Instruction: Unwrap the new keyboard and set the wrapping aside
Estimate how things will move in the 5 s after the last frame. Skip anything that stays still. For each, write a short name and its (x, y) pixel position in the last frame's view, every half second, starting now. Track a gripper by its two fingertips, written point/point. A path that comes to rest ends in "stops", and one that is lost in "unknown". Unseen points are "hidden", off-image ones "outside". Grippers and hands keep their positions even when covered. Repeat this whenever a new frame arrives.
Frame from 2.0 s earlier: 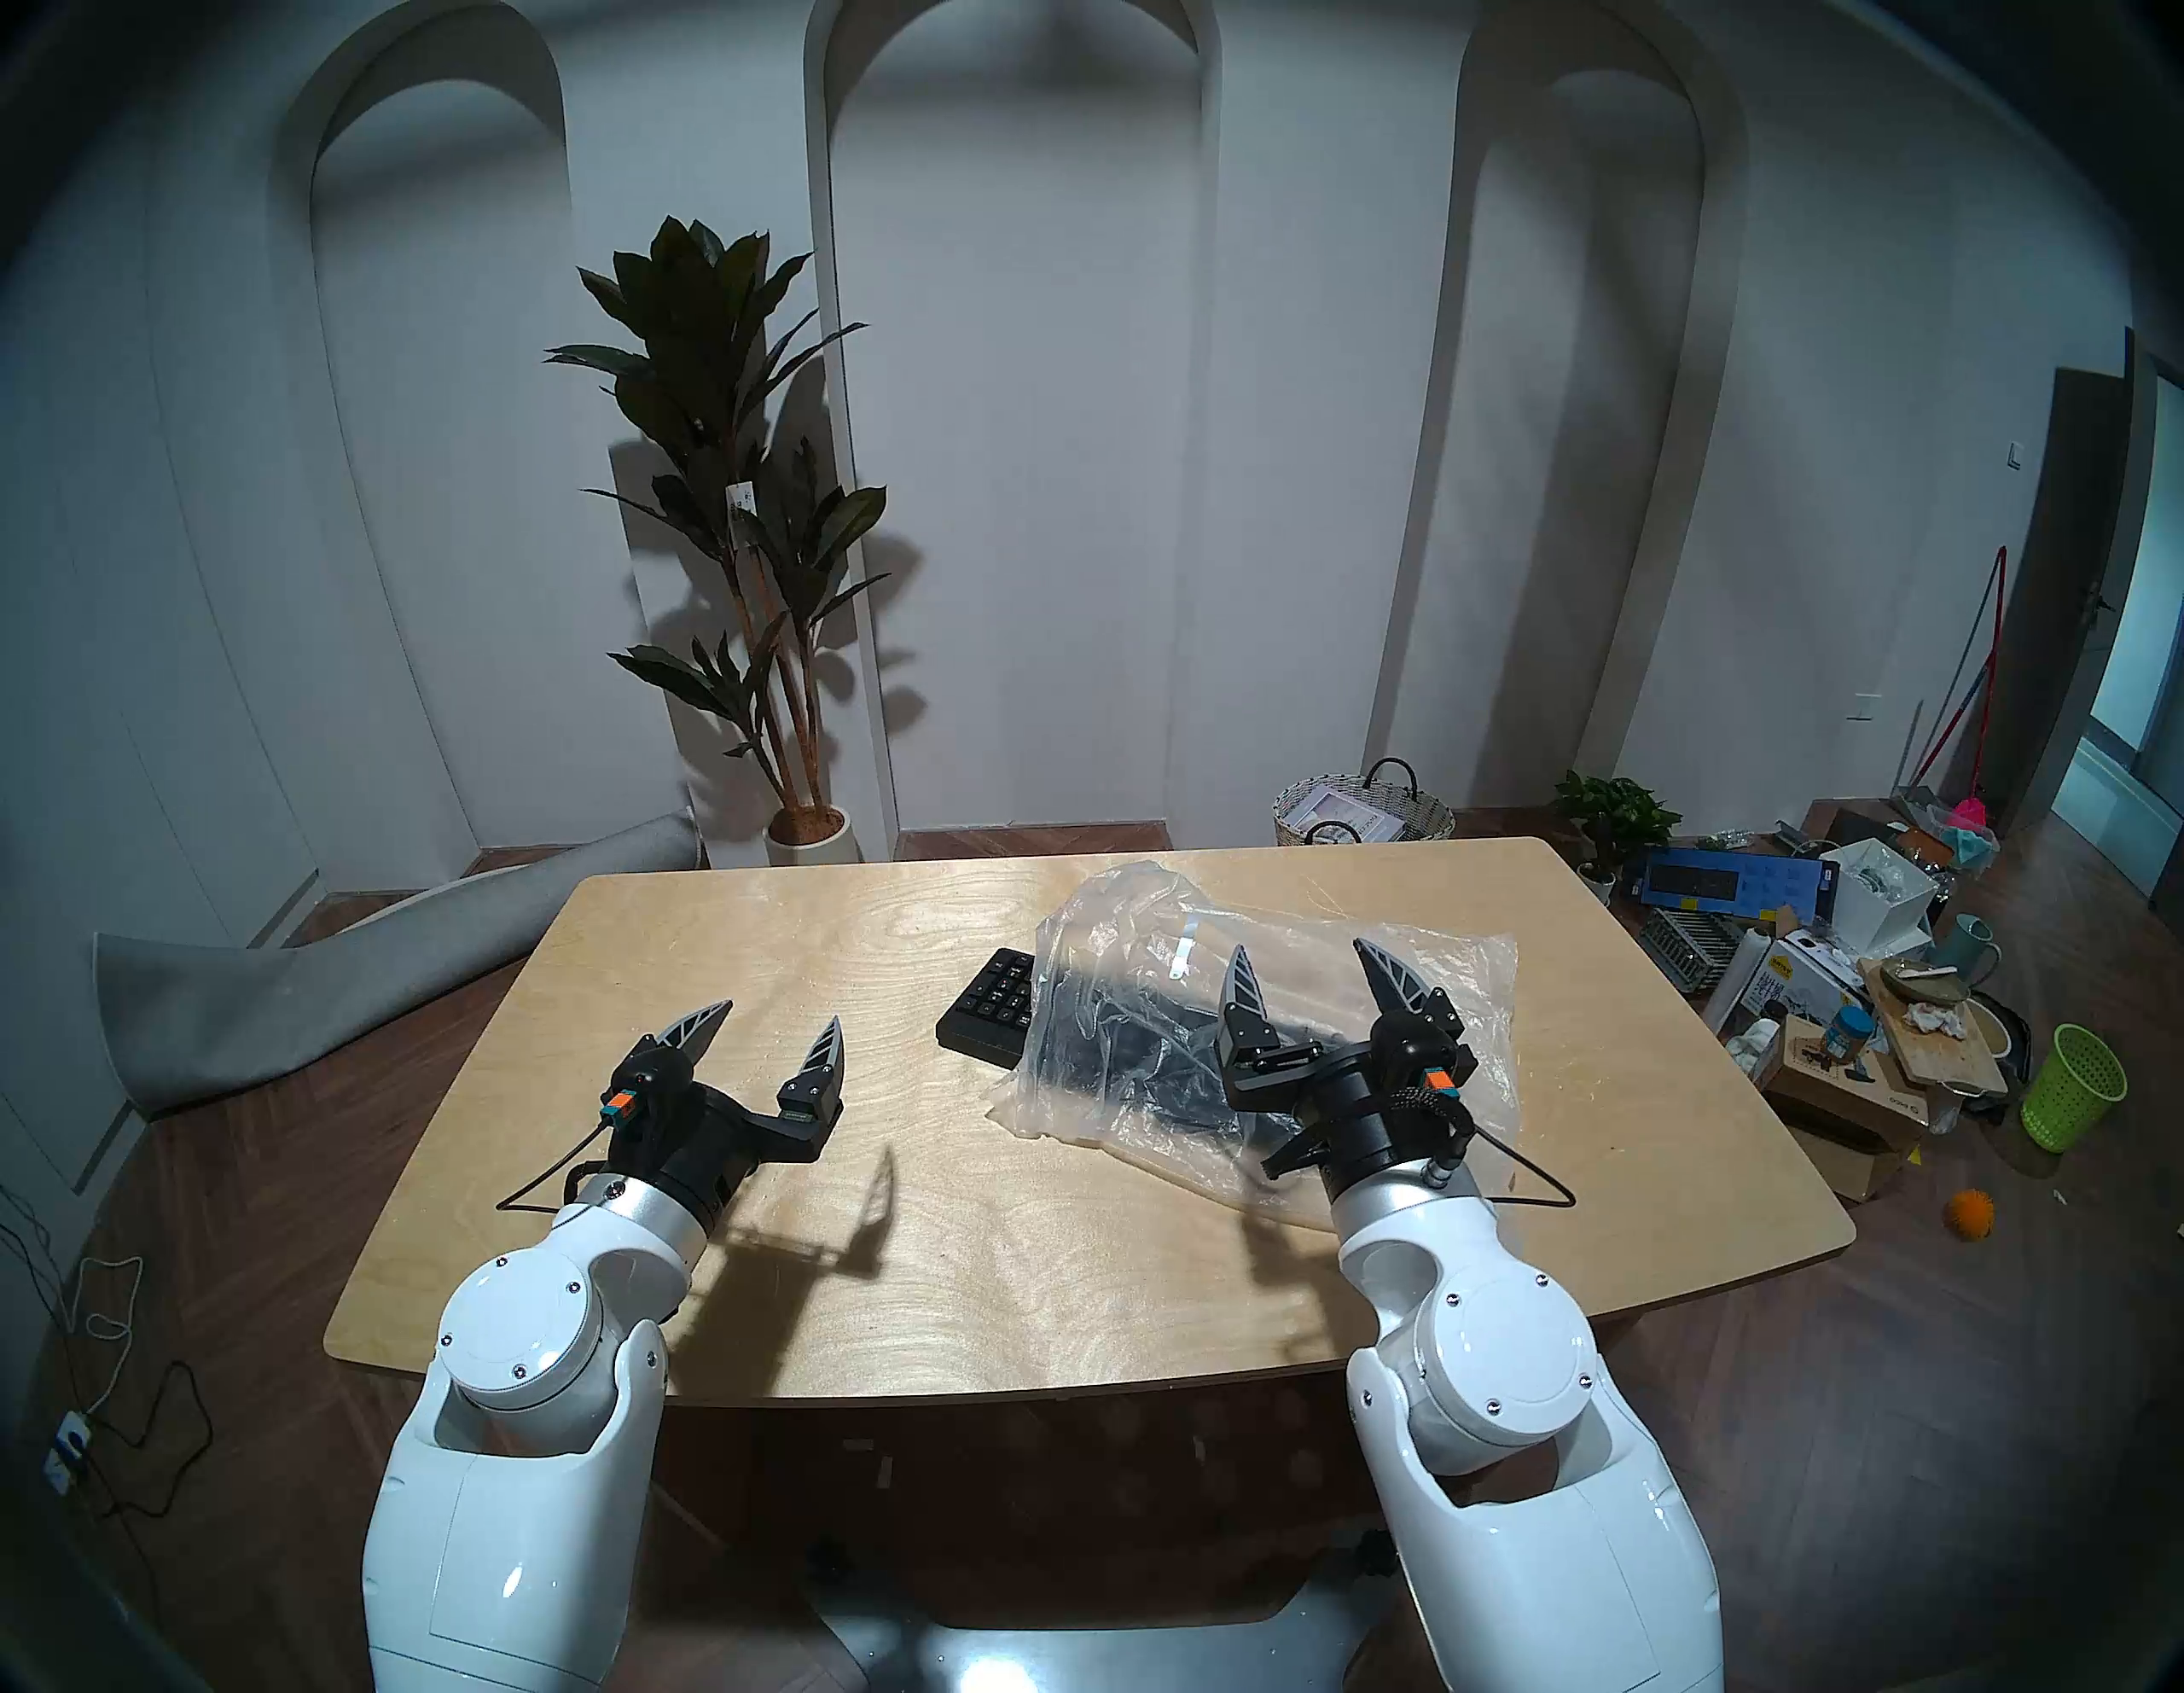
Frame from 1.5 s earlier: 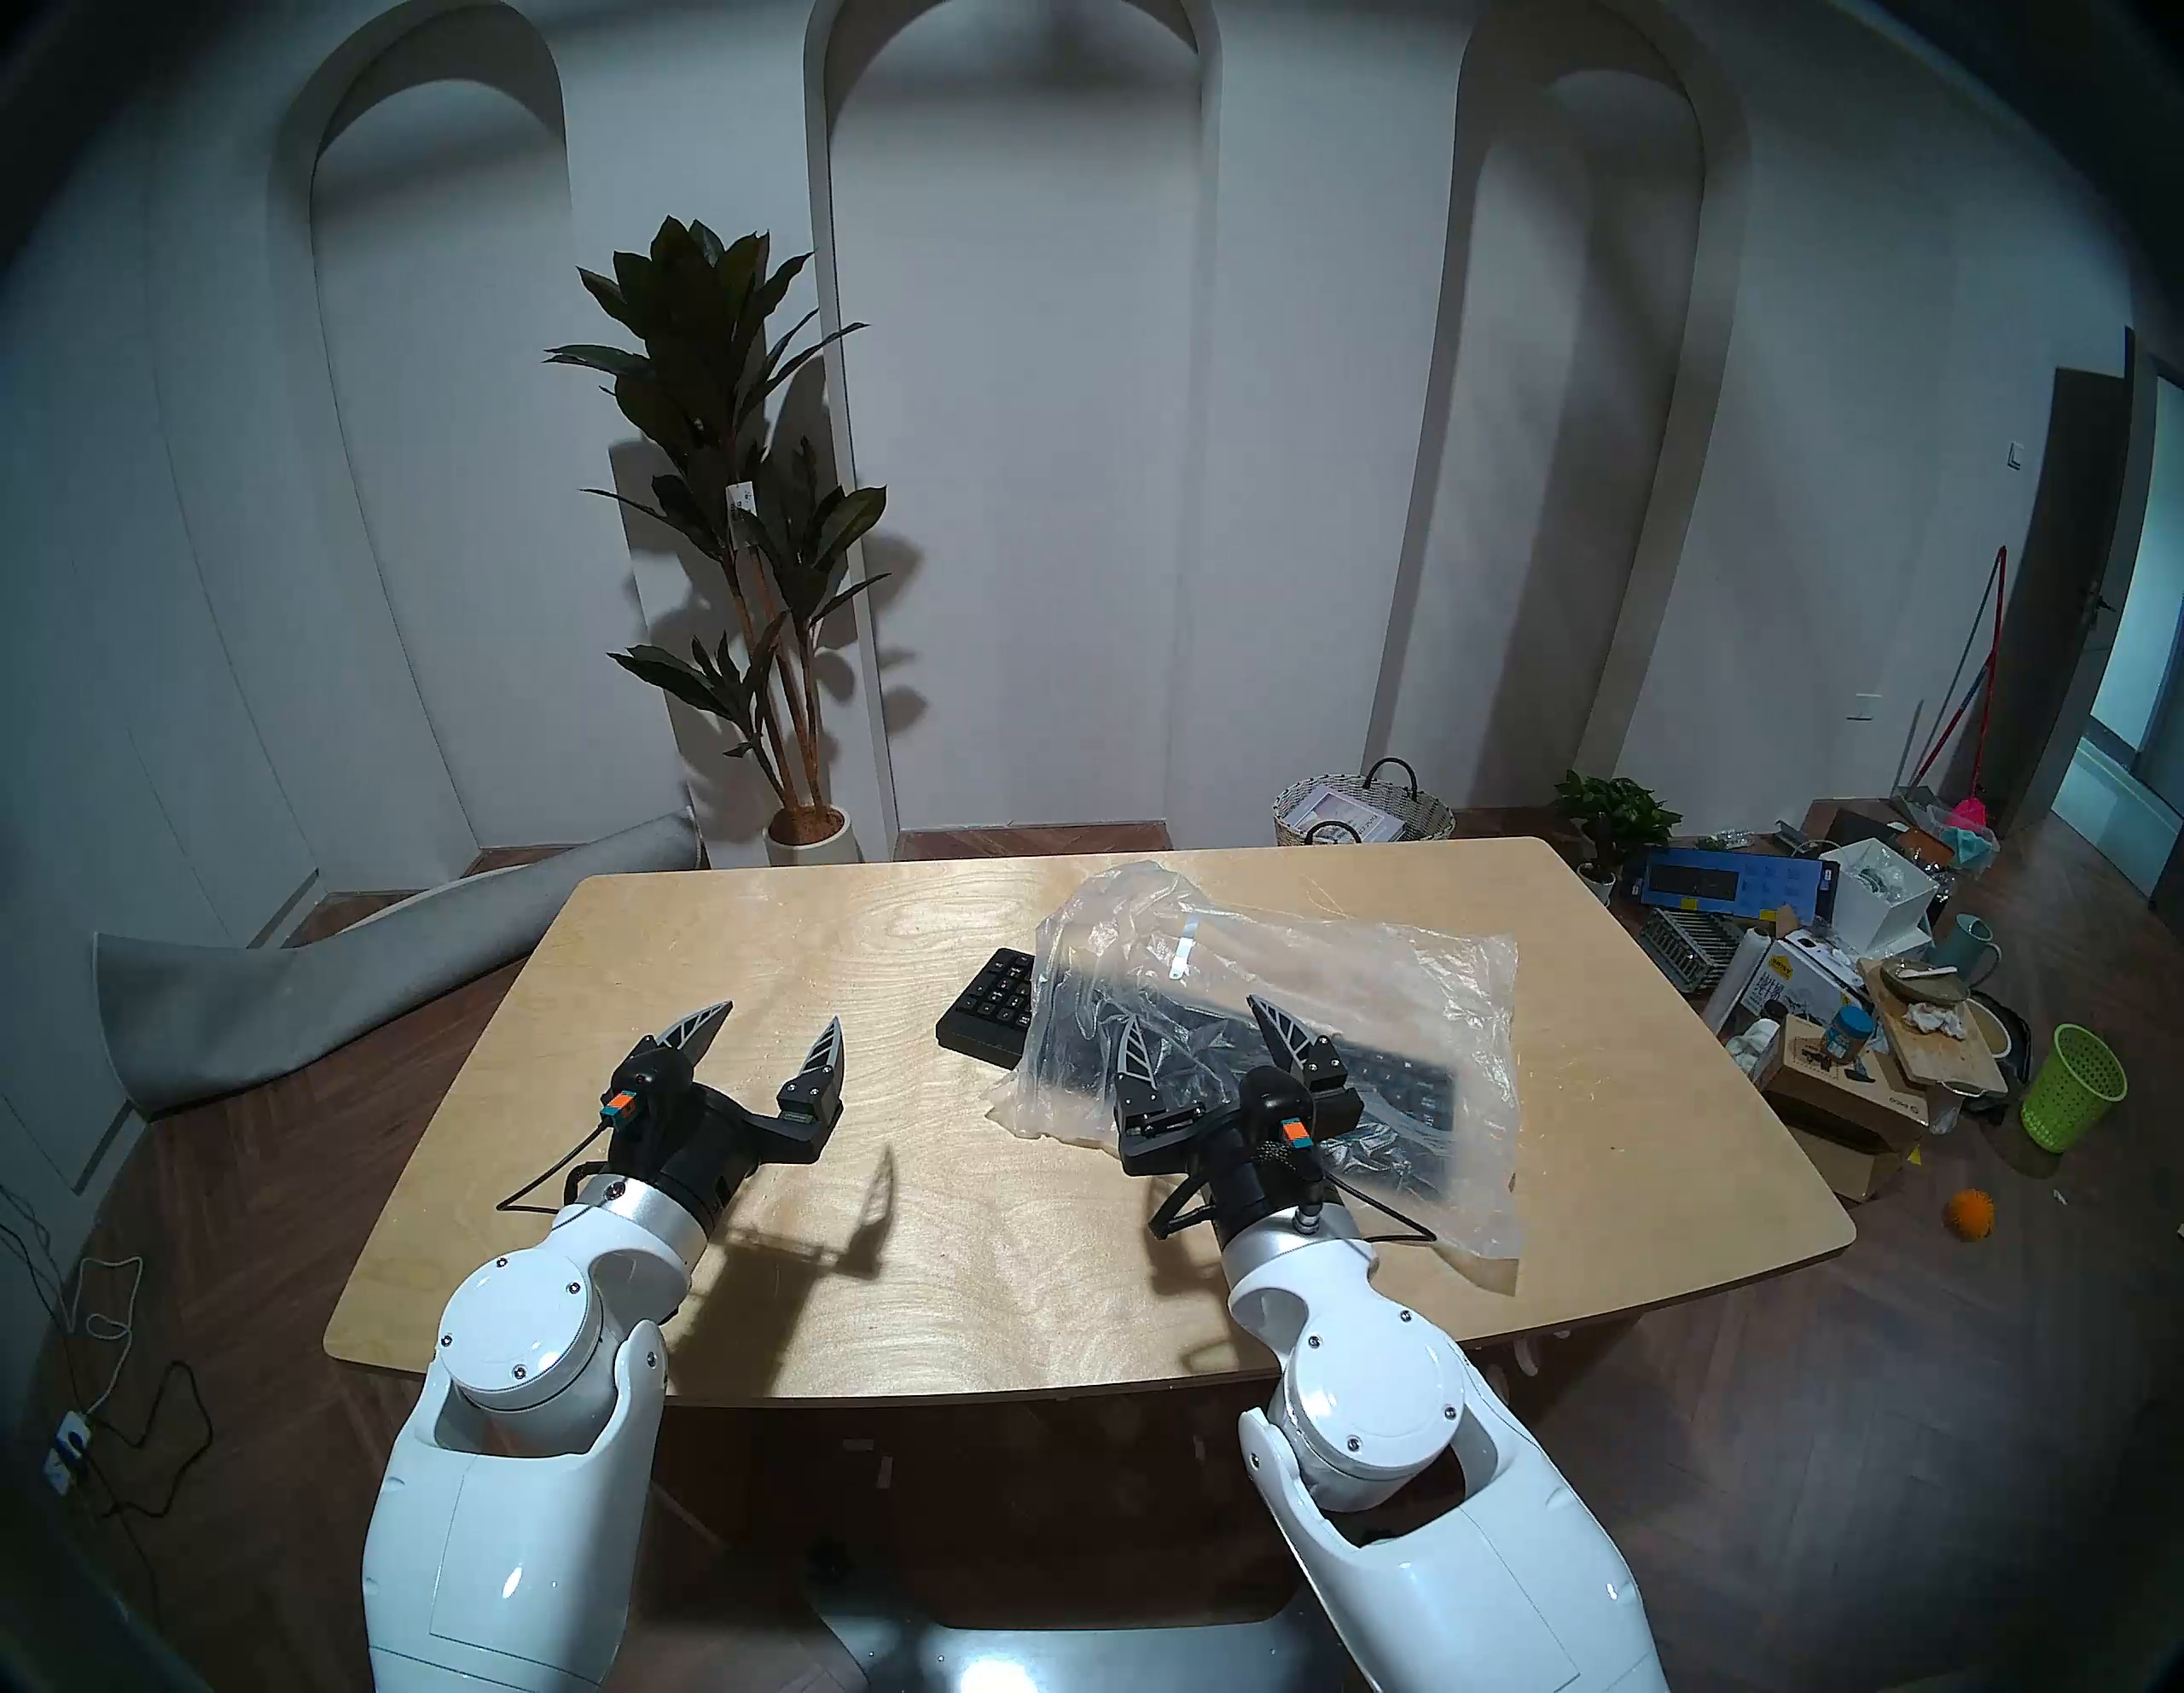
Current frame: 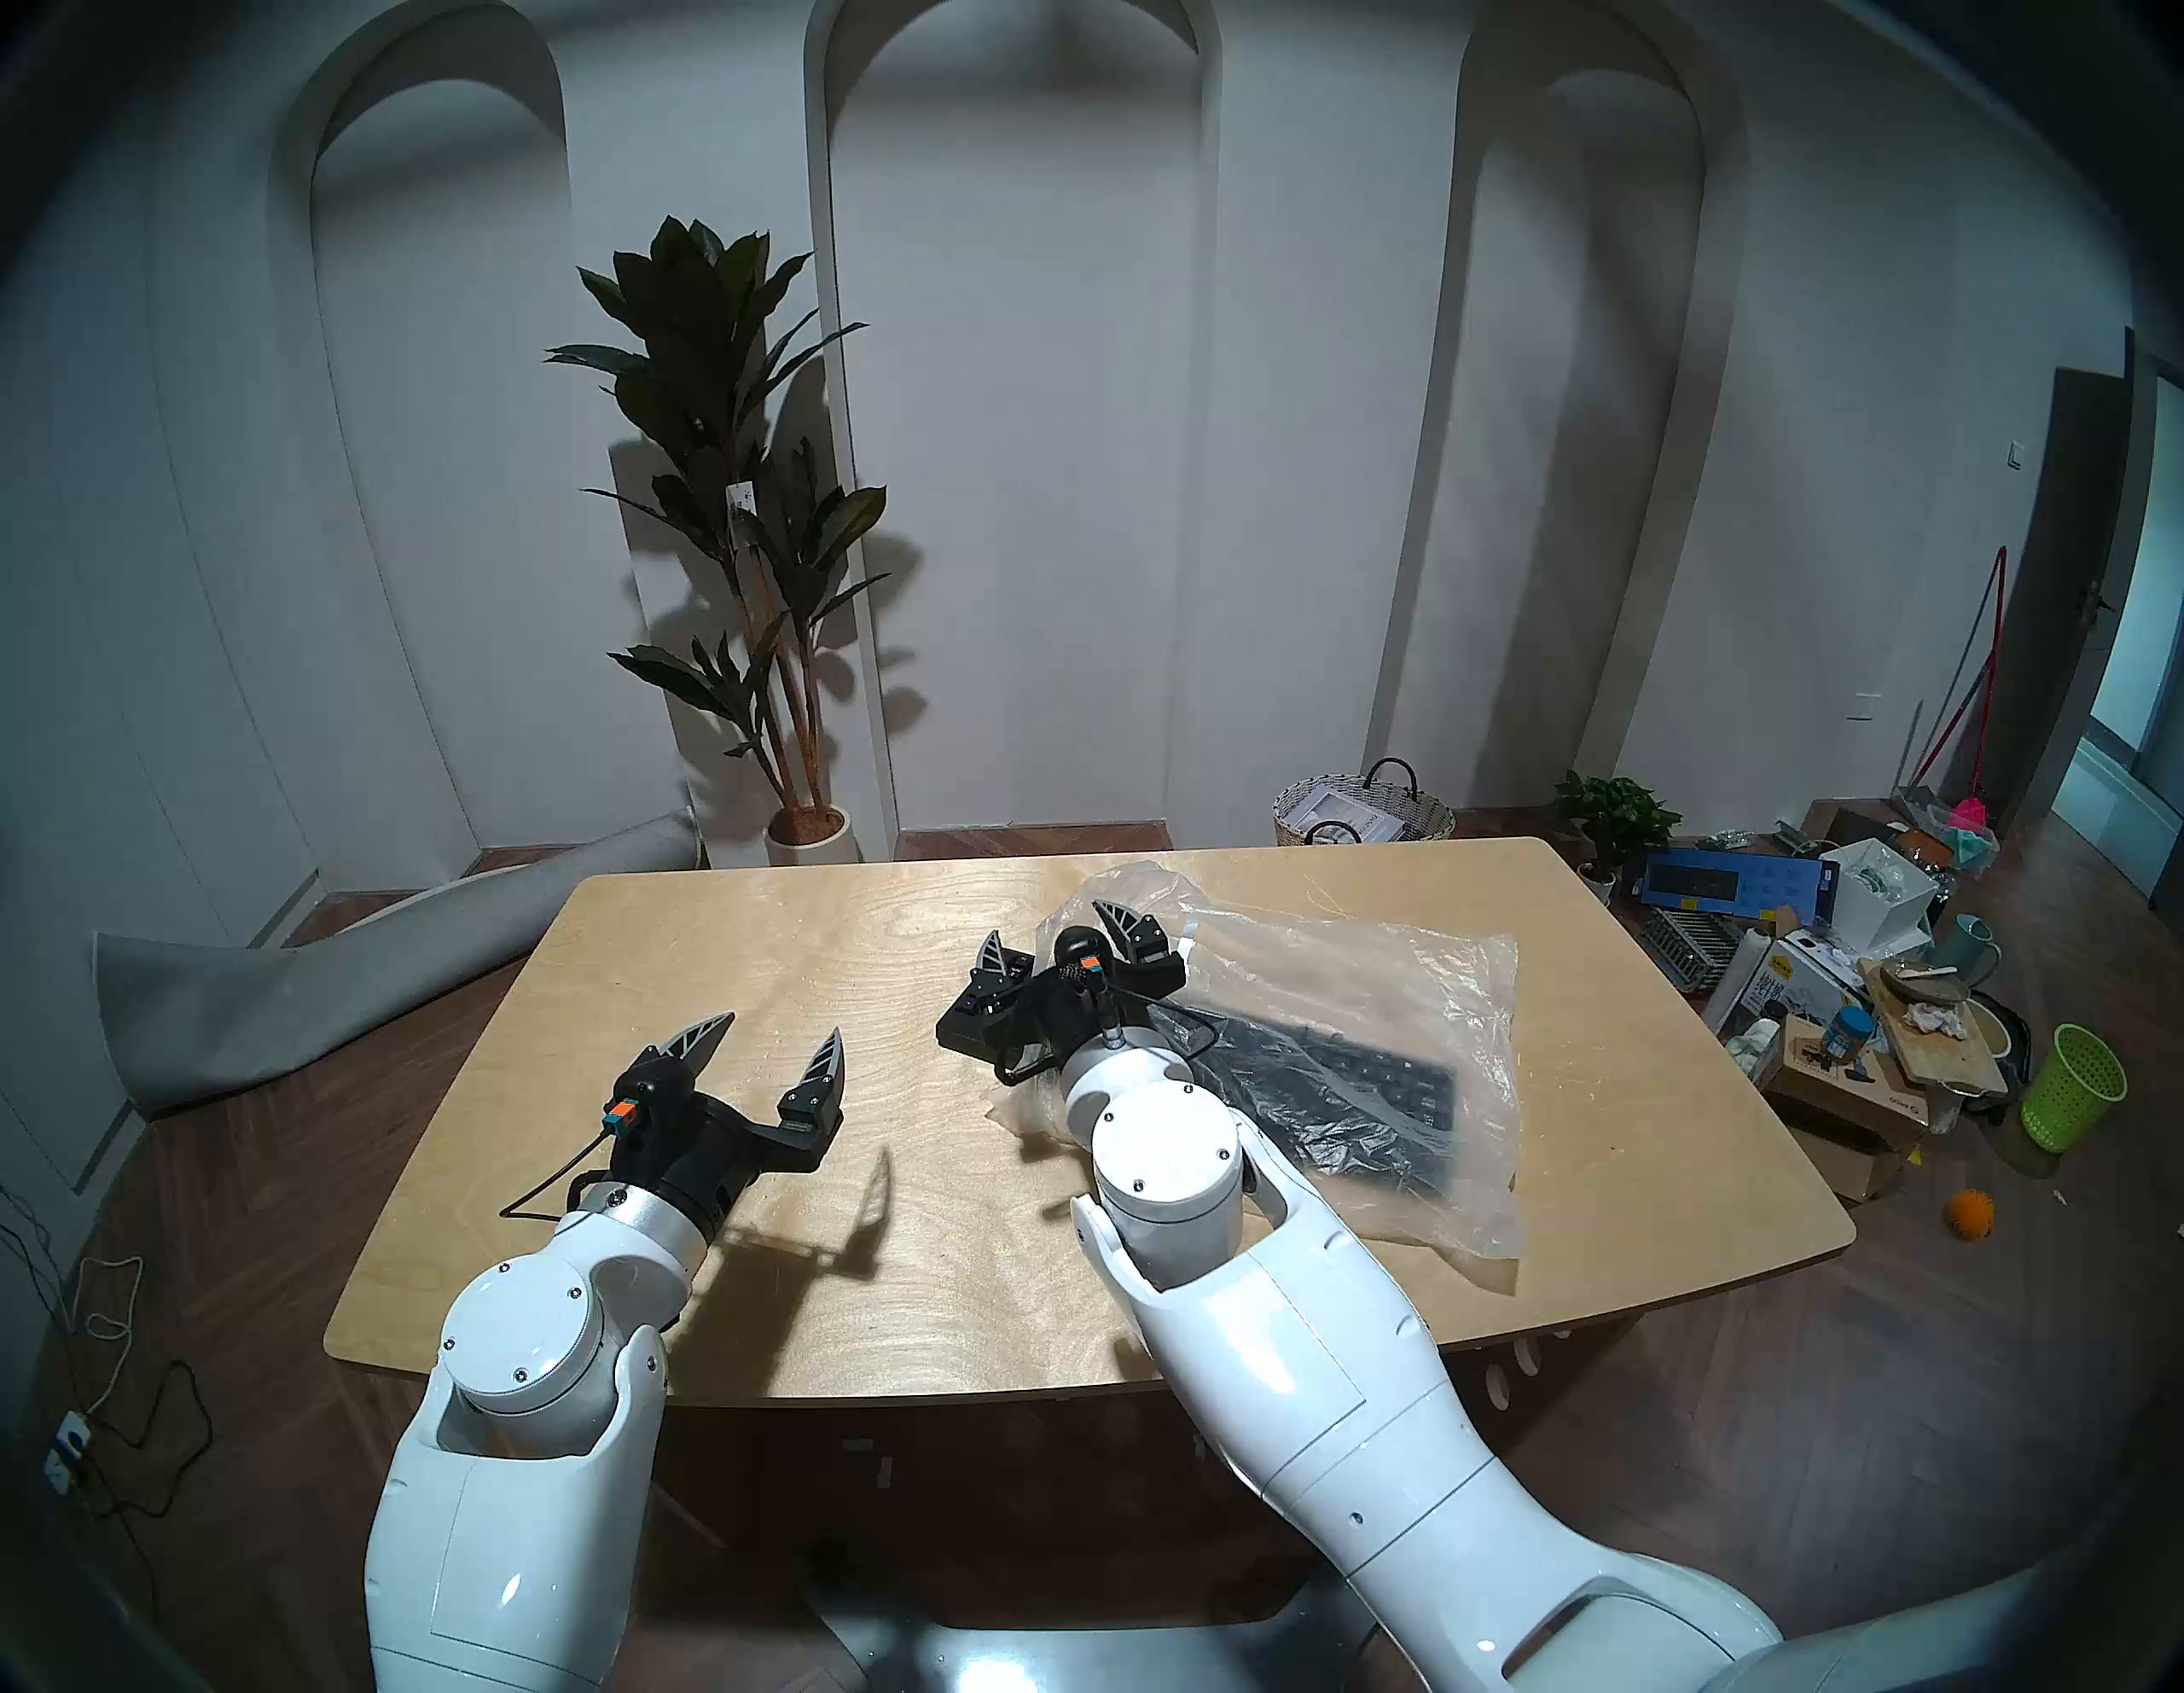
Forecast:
robot's right gripper: (1088, 905)/(993, 933) (1139, 893)/(1047, 905) (1164, 927)/(1074, 922) (1103, 826)/(1003, 804) (1120, 901)/(1026, 881) (1151, 942)/(1063, 931) (1185, 921)/(1095, 904) (1090, 915)/(1003, 892) (1096, 937)/(1012, 910) (1166, 921)/(1081, 894) (1128, 895)/(1054, 844)

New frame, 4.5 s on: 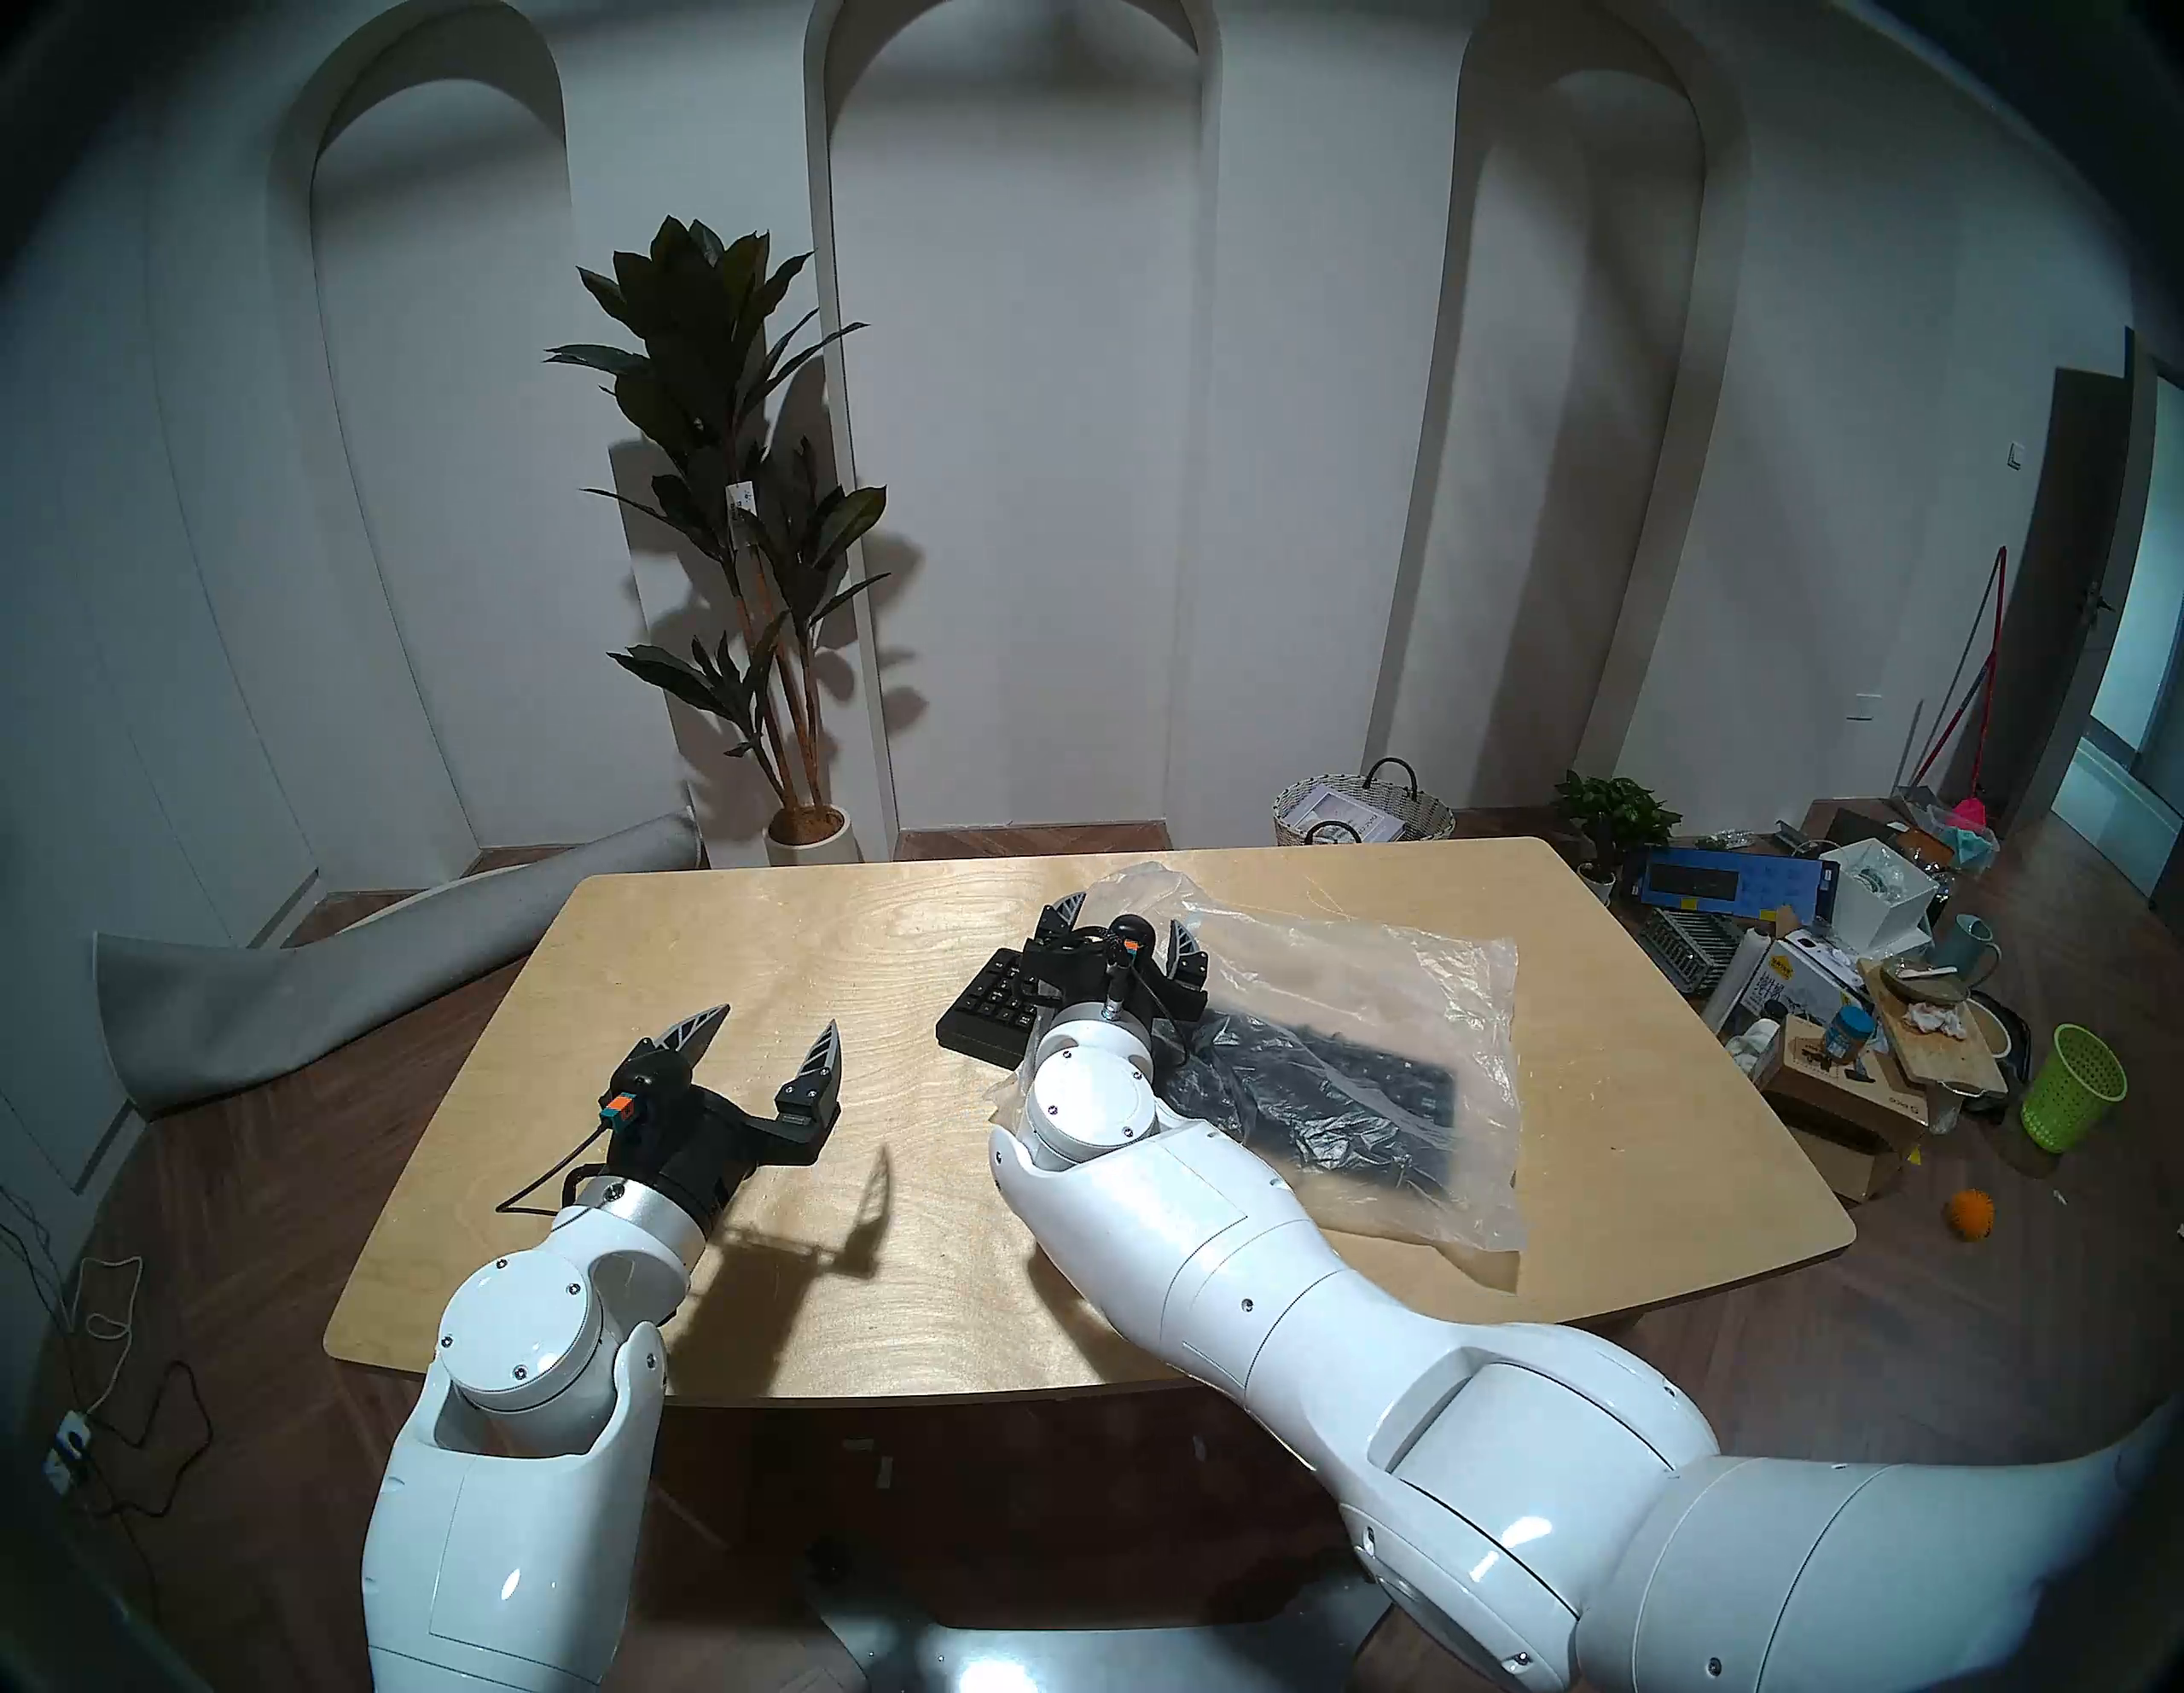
black keyboard: (1205, 1065) (1205, 1065) (1205, 1065) (1205, 1065) (1205, 1065) (1200, 1062) (1176, 1049) (1148, 1012) (1104, 931) (1089, 867) (1151, 852)
clear plastic bag: (1266, 1058) (1266, 1058) (1266, 1058) (1266, 1058) (1268, 1049) (1260, 1032) (1218, 995) (1194, 960) (1148, 877) (1134, 809) (1197, 784)
robot's right gripper: (1166, 921)/(1081, 894) (1128, 895)/(1054, 844) (1121, 916)/(1039, 889) (1154, 926)/(1071, 926) (1193, 927)/(1123, 924) (1181, 891)/(1179, 891) (1072, 847)/(1069, 847) (1075, 800)/(1072, 800) (1079, 662)/(1076, 662) (1067, 553)/(1064, 553) (1153, 521)/(1149, 520)

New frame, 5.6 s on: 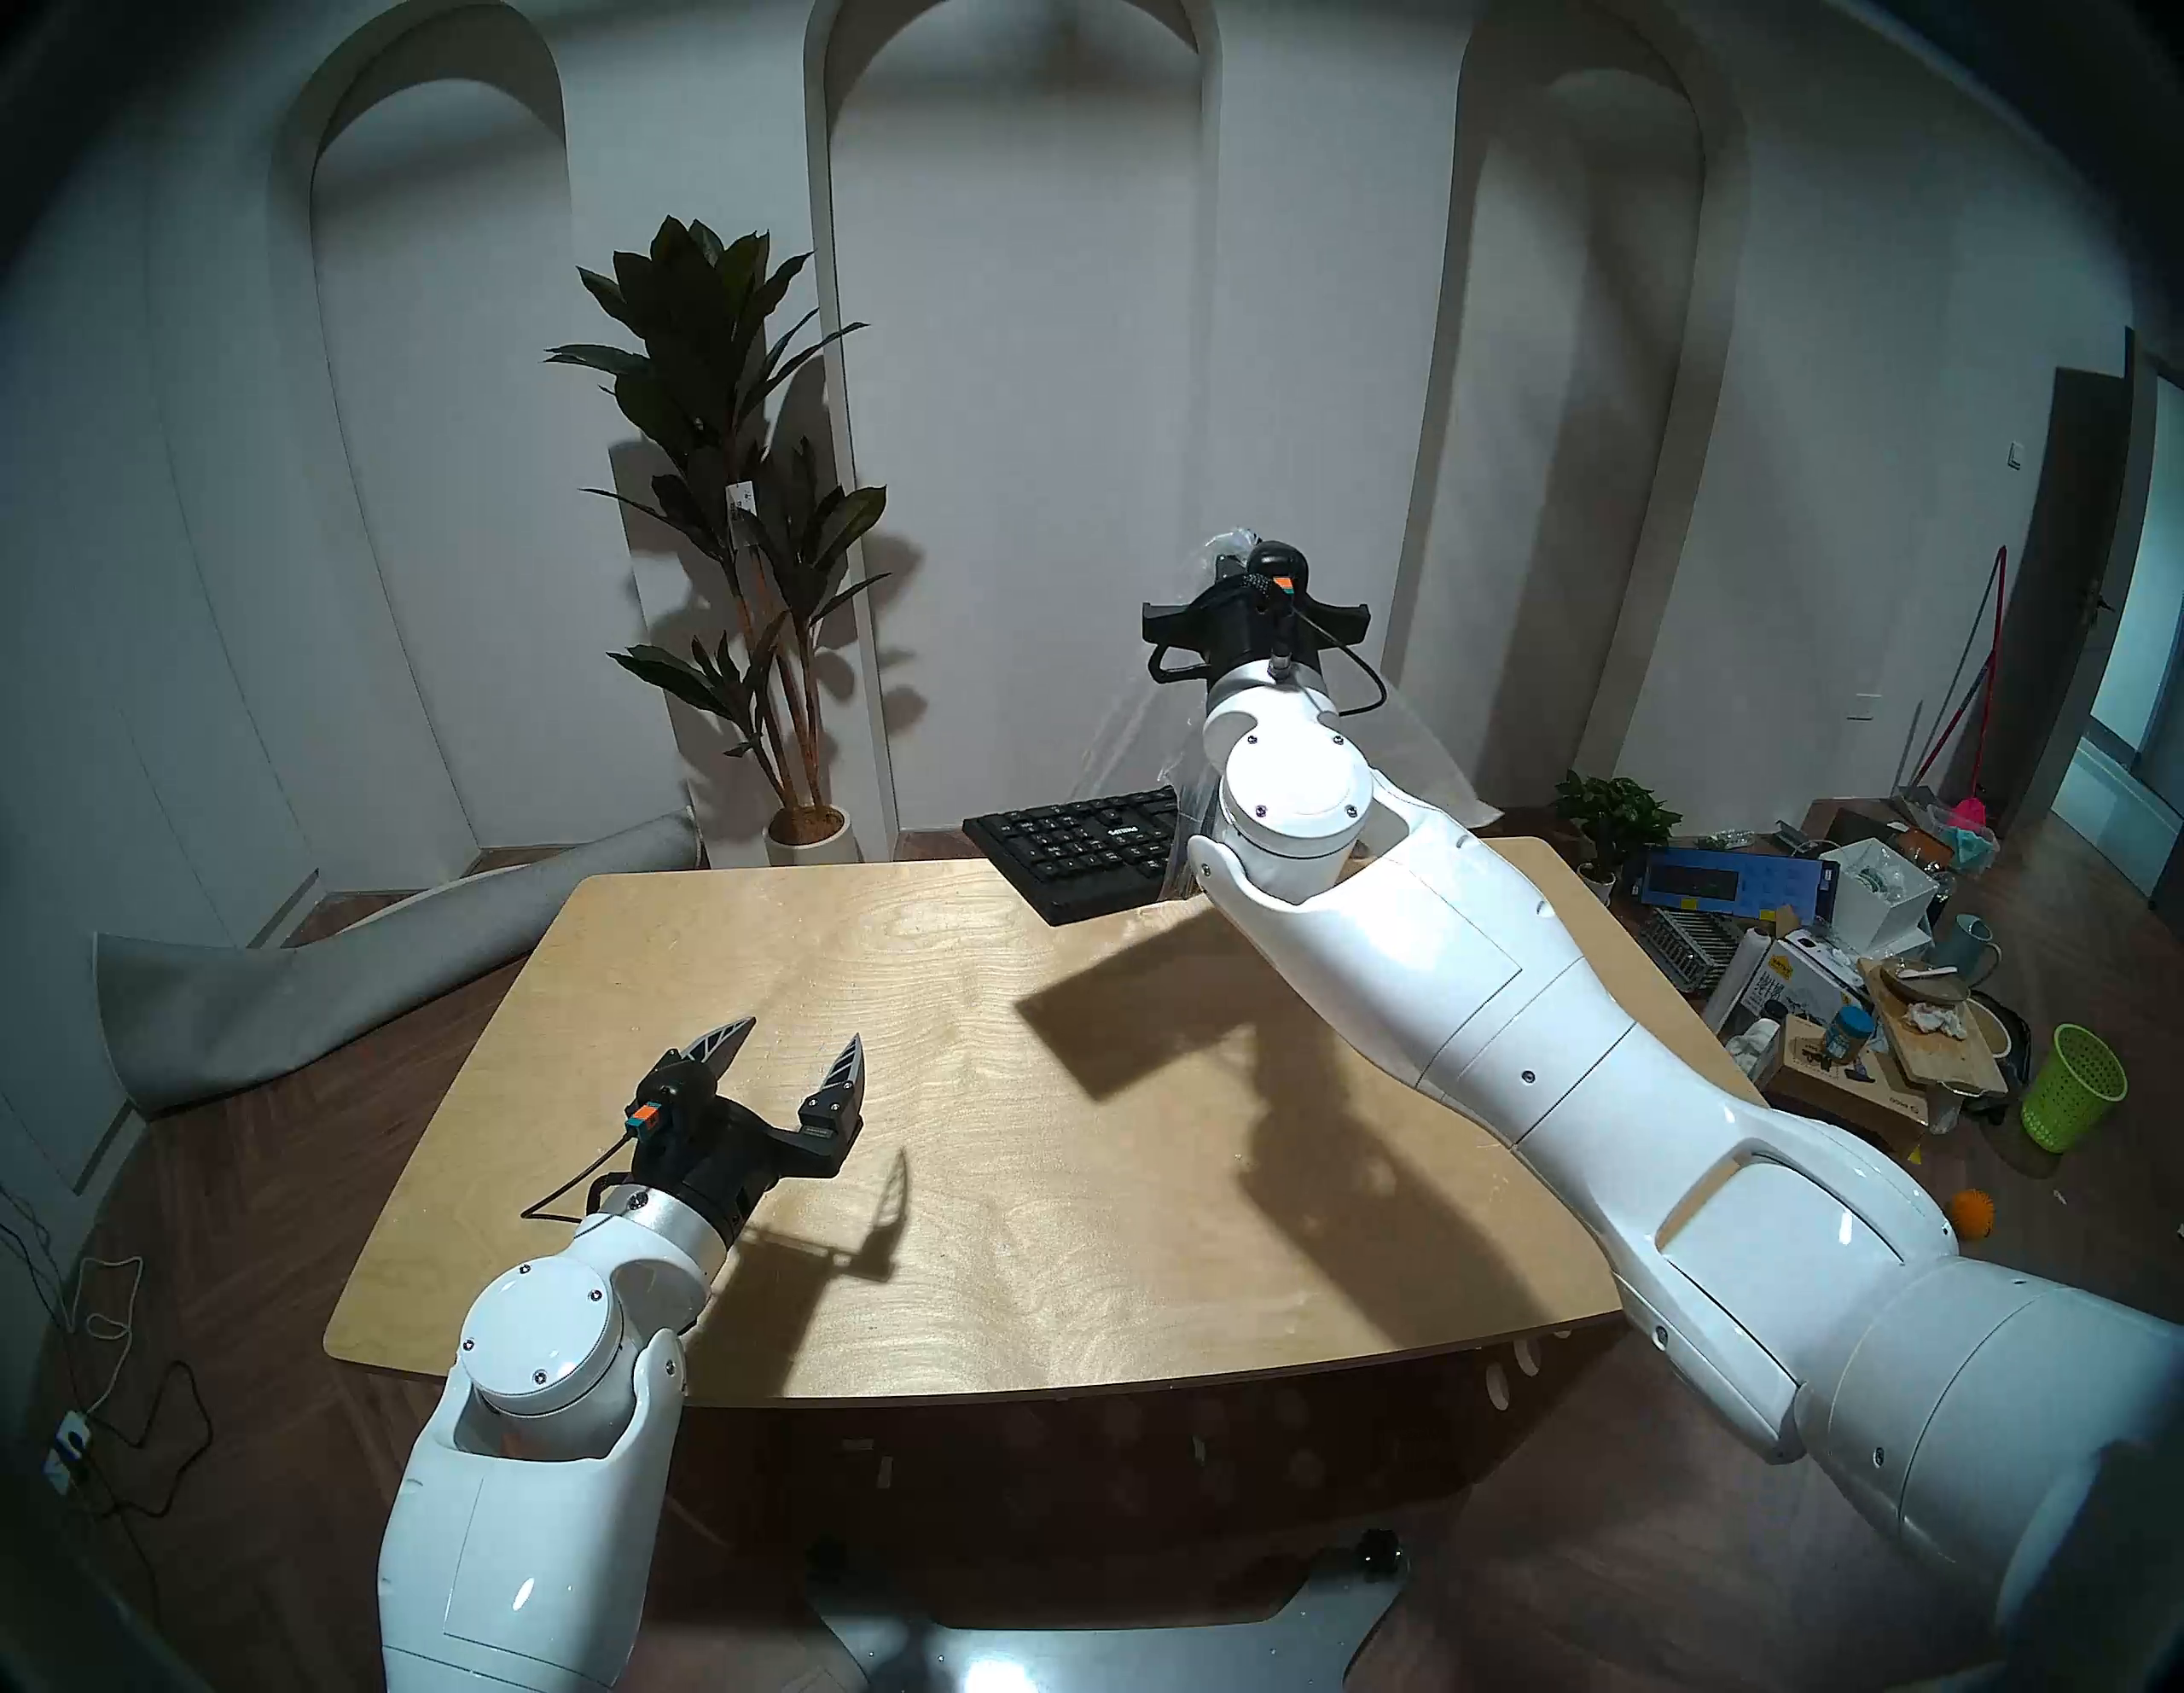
black keyboard: (1225, 833) (1258, 856) (1291, 880) (1318, 907) (1322, 935) (1288, 948) (1245, 926) (1241, 919) (1231, 924) stops
clear plastic bag: (1273, 754) (1279, 781) (1286, 807) (1301, 834) (1356, 854) (1346, 862) (1299, 841) stops
robot's left gripper: (759, 1022)/(856, 1040) (735, 1013)/(833, 1027) (726, 1010)/(824, 1022) (729, 1012)/(827, 1022) (740, 1017)/(837, 1028) (748, 1020)/(844, 1033) (742, 1017)/(837, 1029) (761, 1010)/(854, 1022) (766, 975)/(861, 995) (766, 952)/(865, 1012) (800, 1049)/(881, 1128)
robot's right gripper: (1243, 522)/(1240, 522) (1203, 555)/(1200, 555) (1301, 578)/(1297, 578) (1338, 591)/(1334, 590) (1347, 619)/(1343, 619) (1327, 646)/(1324, 645) (1303, 618)/(1300, 617) stops

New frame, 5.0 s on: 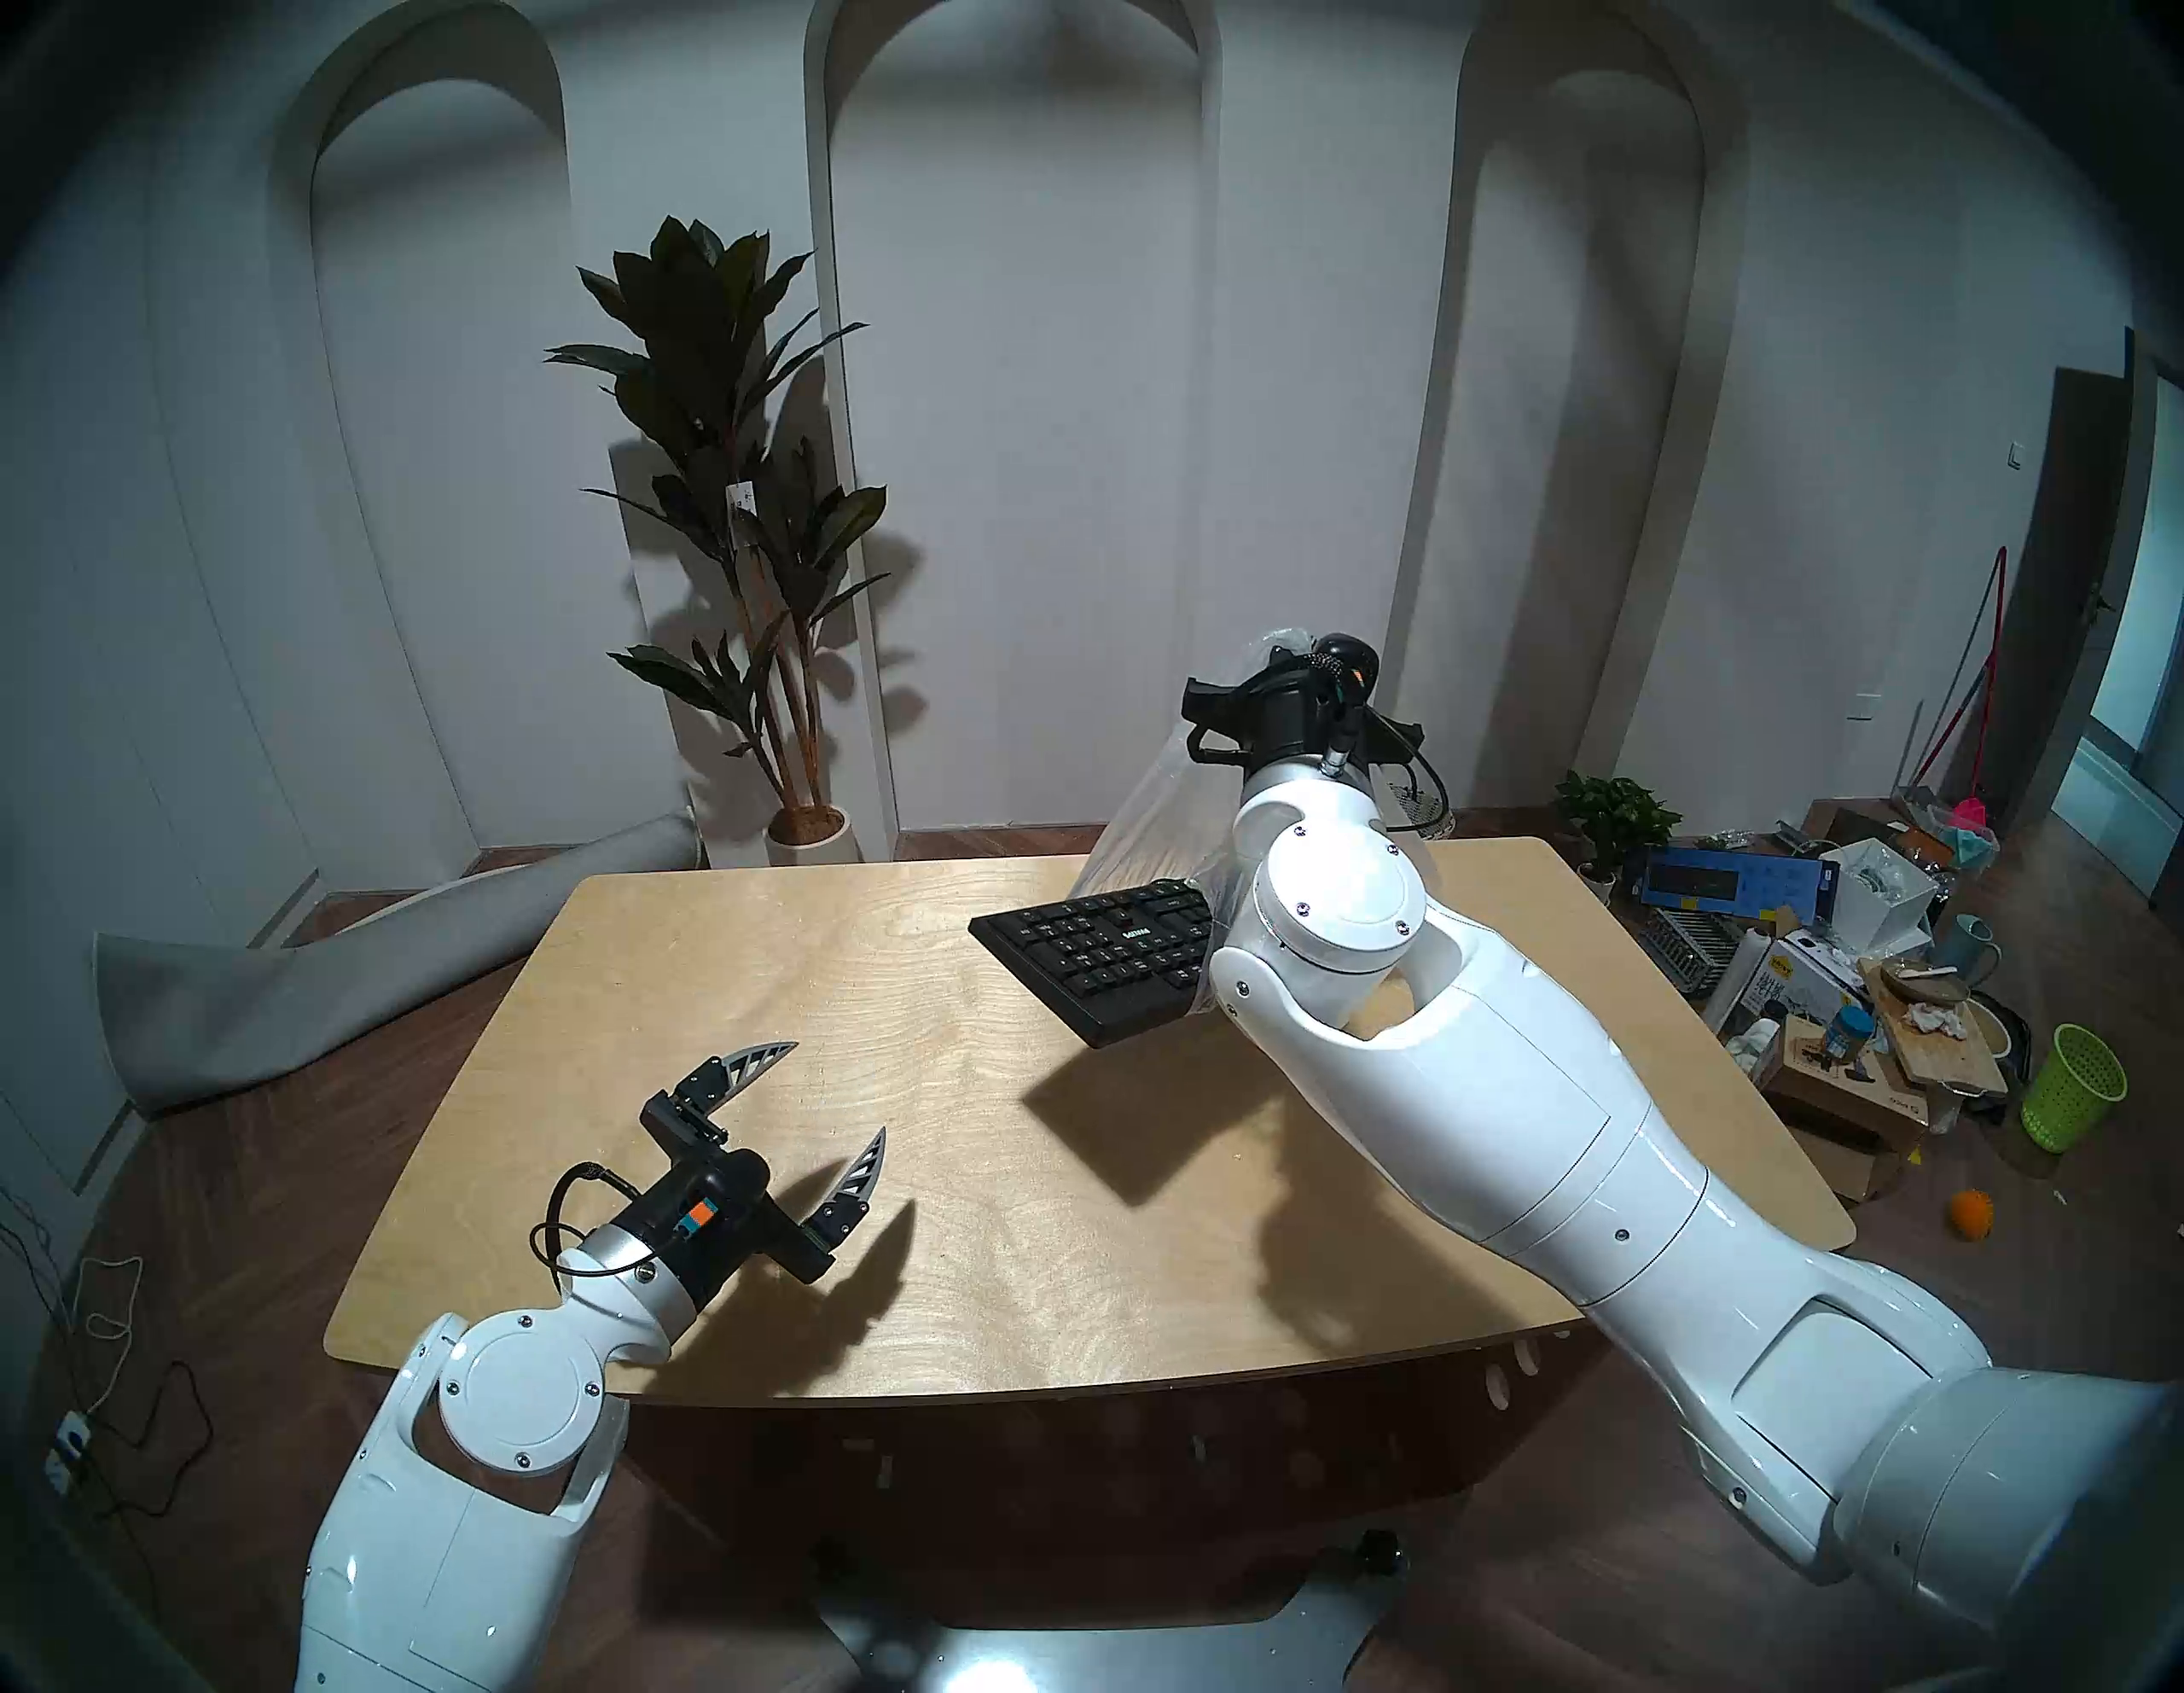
robot's left gripper: (800, 1049)/(881, 1128) (845, 992)/(906, 1087) (964, 979)/(999, 1077) (1054, 989)/(1059, 1074) (1117, 1058)/(1091, 1114) (1105, 1018)/(1072, 1050) (1118, 1010)/(1088, 1029) (1105, 984)/(1084, 1021) (1118, 972)/(1095, 1024) (1129, 938)/(1104, 995) (1172, 940)/(1141, 1002)

